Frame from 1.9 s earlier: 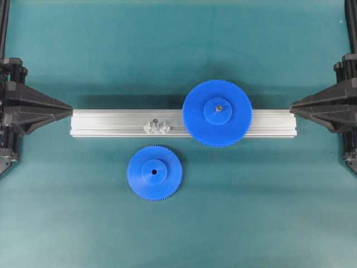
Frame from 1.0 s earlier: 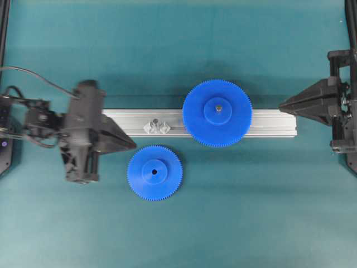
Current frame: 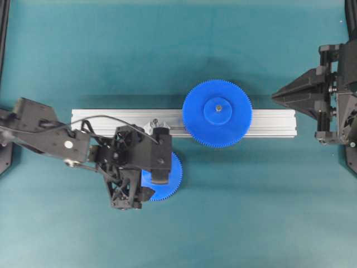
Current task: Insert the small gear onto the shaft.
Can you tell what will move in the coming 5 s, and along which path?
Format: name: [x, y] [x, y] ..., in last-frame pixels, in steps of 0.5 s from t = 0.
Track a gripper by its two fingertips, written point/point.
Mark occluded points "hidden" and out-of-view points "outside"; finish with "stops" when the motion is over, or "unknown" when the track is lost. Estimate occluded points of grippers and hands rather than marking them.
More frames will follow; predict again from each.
small blue gear: [155, 173] [155, 173] [155, 173] [155, 173] [155, 173] [152, 171] [151, 154] [152, 136] [156, 121] stops
robot's left gripper: [159, 158]/[158, 196] [159, 151]/[159, 187] [159, 154]/[159, 190] [158, 155]/[159, 191] [155, 156]/[155, 190] [159, 159]/[159, 187] [161, 152]/[160, 181] [158, 113]/[155, 144] [167, 107]/[164, 137] [164, 111]/[161, 139] [157, 106]/[155, 135]
robot's right gripper: [272, 103]/[272, 93] [274, 105]/[275, 95] [281, 105]/[282, 95] [282, 106]/[283, 95] [285, 106]/[285, 95] [285, 105]/[286, 95] [289, 105]/[290, 95] [294, 105]/[295, 95] stops

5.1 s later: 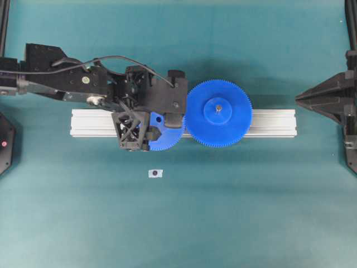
robot's left gripper: [155, 107]/[153, 135] [152, 106]/[149, 135] [152, 106]/[150, 135] [153, 104]/[152, 136] [164, 100]/[163, 133] [167, 99]/[166, 133] [153, 89]/[152, 126] [138, 92]/[136, 129] [131, 97]/[131, 134] [121, 97]/[121, 134] [129, 106]/[129, 142]
robot's right gripper: [296, 106]/[296, 95] [297, 106]/[297, 95] [297, 105]/[298, 95] [297, 105]/[298, 95] [297, 105]/[298, 95] [298, 105]/[298, 95] [302, 105]/[302, 94] [304, 105]/[304, 94] [306, 107]/[306, 97] [306, 107]/[307, 97] [304, 109]/[305, 100]

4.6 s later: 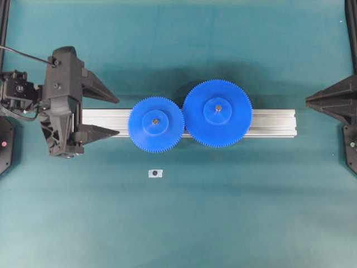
robot's left gripper: [120, 98]/[120, 135] [131, 107]/[131, 143] [132, 107]/[132, 143] [135, 108]/[135, 143] [133, 106]/[133, 142] stops

